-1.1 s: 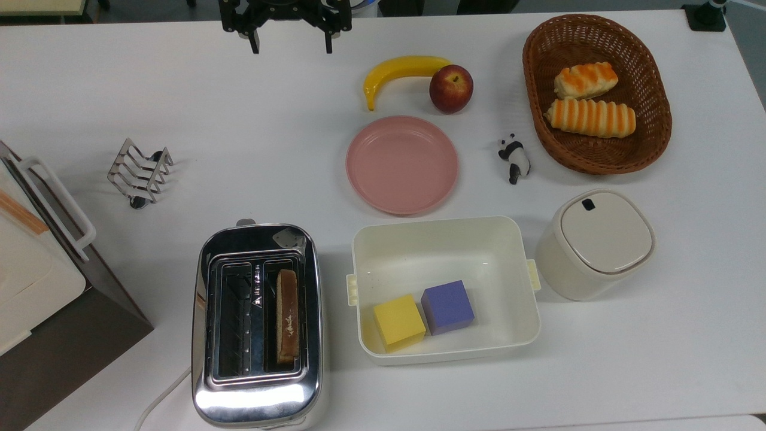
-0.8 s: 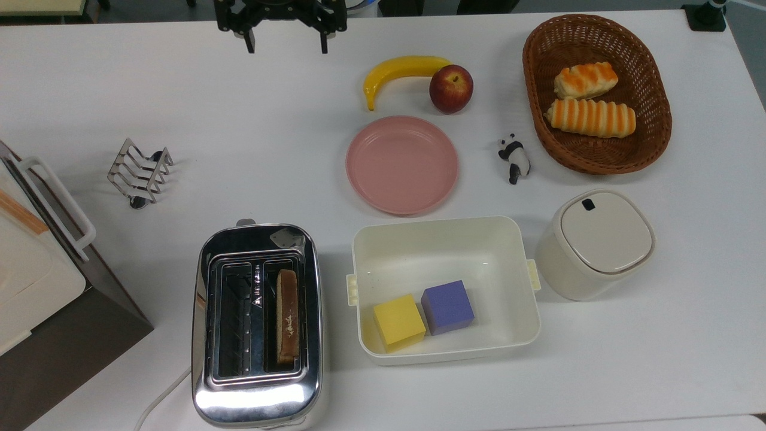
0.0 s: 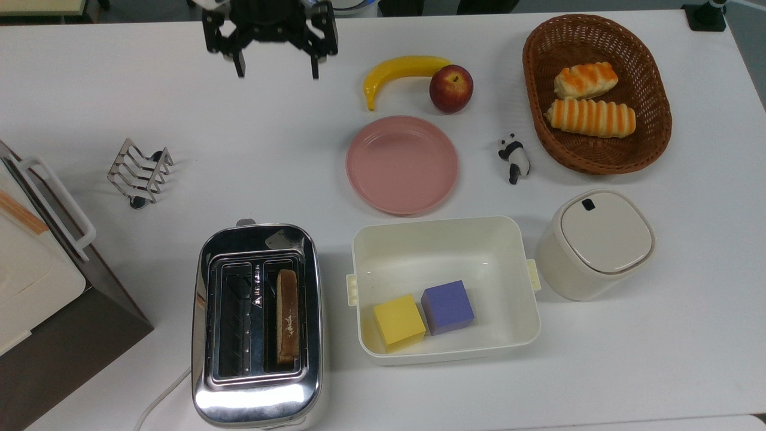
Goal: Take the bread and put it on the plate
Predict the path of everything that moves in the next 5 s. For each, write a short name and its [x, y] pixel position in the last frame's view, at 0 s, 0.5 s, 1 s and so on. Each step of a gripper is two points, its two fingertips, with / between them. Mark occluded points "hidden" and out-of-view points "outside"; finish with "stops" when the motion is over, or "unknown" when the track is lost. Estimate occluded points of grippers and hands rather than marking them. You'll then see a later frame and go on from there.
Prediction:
slice of toast bread: [287, 316] [287, 316] [287, 316] [287, 316] [282, 316] [277, 316] [263, 304] [304, 251] [358, 190] [401, 132] [417, 128]
gripper: [245, 74]/[313, 76] [247, 145]/[316, 146] [245, 212]/[314, 213] [252, 262]/[312, 263] [272, 276]/[289, 276] [272, 276]/[280, 276] [257, 251]/[266, 251] [295, 192]/[304, 192] [351, 154]/[359, 155] [401, 94]/[407, 93] [417, 96]/[425, 92]

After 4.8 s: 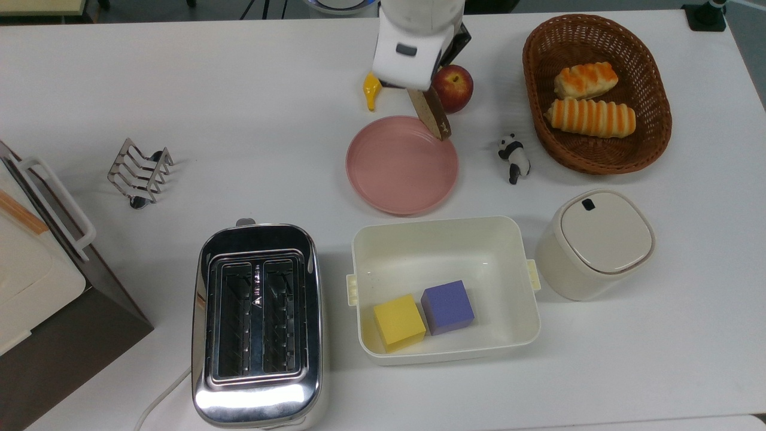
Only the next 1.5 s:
slice of toast bread: [429, 109] [398, 159] [385, 160] [385, 160]
gripper: [420, 84]/[426, 81] [396, 133]/[429, 115] [338, 151]/[390, 133] [277, 111]/[340, 112]

